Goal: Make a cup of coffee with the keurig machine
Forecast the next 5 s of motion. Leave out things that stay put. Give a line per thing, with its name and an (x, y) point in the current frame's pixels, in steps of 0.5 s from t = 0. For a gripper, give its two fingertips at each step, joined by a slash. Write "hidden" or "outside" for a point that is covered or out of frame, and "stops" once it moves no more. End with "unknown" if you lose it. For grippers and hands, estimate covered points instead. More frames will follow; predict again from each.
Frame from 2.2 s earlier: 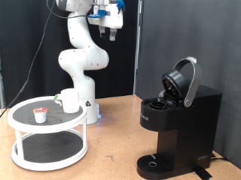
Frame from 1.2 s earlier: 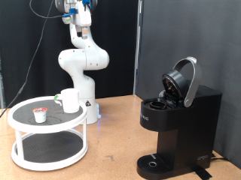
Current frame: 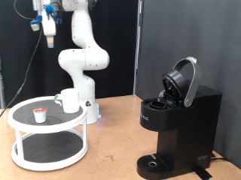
gripper: (50, 44)/(51, 47) (46, 45)/(46, 48) (41, 55)/(40, 58) (37, 74)/(35, 79) (39, 79)/(37, 84) (40, 88)/(37, 95) (40, 99)/(37, 106) (41, 104)/(39, 111) (41, 106)/(40, 114) (40, 108)/(39, 115) (40, 111)/(39, 116)

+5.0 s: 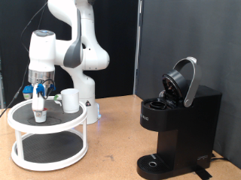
white coffee pod with red lid: (40, 115) (40, 115) (39, 107) (42, 98) (59, 86) (70, 79) (88, 67) (98, 62) (115, 59) (136, 62) (150, 63)
gripper: (40, 111)/(39, 116) (40, 111)/(39, 115) (39, 105)/(38, 109) (38, 96)/(36, 100) (55, 86)/(54, 89) (66, 78)/(66, 80) (85, 66)/(85, 67) (96, 62)/(96, 63) (110, 58)/(111, 59) (131, 61)/(134, 64) (147, 63)/(152, 65)

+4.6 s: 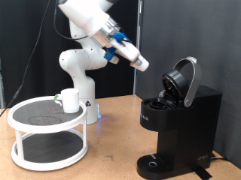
white coffee pod with red lid: (140, 63) (153, 63) (151, 68) (150, 76) (151, 89) (153, 94) (155, 99) (157, 101) (157, 101) (157, 101) (158, 103)
gripper: (135, 62)/(139, 64) (148, 62)/(153, 64) (146, 61)/(151, 64) (144, 73)/(149, 76) (147, 86)/(152, 90) (149, 93)/(154, 97) (149, 96)/(154, 100) (147, 95)/(156, 104) (146, 80)/(157, 87) (143, 81)/(154, 88) (145, 88)/(156, 96)

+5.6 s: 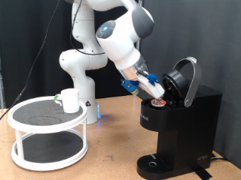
gripper: (147, 91)/(158, 99) (138, 80)/(148, 85) (140, 72)/(149, 76) (133, 52)/(142, 54) (132, 51)/(141, 53) (138, 45)/(148, 46) (160, 41)/(172, 40) (156, 42)/(168, 41) (173, 30)/(185, 29) (186, 31)/(200, 32) (195, 35)/(209, 37)

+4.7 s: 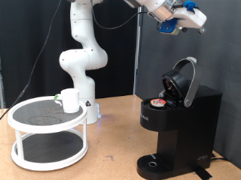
black coffee machine lid with silver handle: (181, 82) (181, 82) (181, 82) (181, 82) (181, 82) (179, 83) (176, 84) (172, 85) (170, 89) (168, 94) (166, 98)
gripper: (187, 31)/(201, 32) (201, 38)/(215, 41) (209, 40)/(224, 42) (207, 46)/(215, 48) (204, 54)/(204, 54) (197, 59)/(197, 59) (190, 56)/(190, 56) (174, 60)/(174, 60) (158, 69)/(158, 69) (147, 82)/(147, 82) (143, 94)/(143, 94)

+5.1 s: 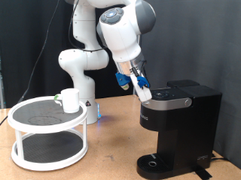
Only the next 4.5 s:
gripper: (143, 95)/(143, 95) (147, 93)/(147, 93) (159, 73)/(159, 73) (149, 81)/(149, 81) (133, 78)/(133, 78) (134, 81)/(134, 81) (118, 77)/(118, 77) (110, 76)/(110, 76) (90, 76)/(90, 76) (72, 75)/(72, 75)

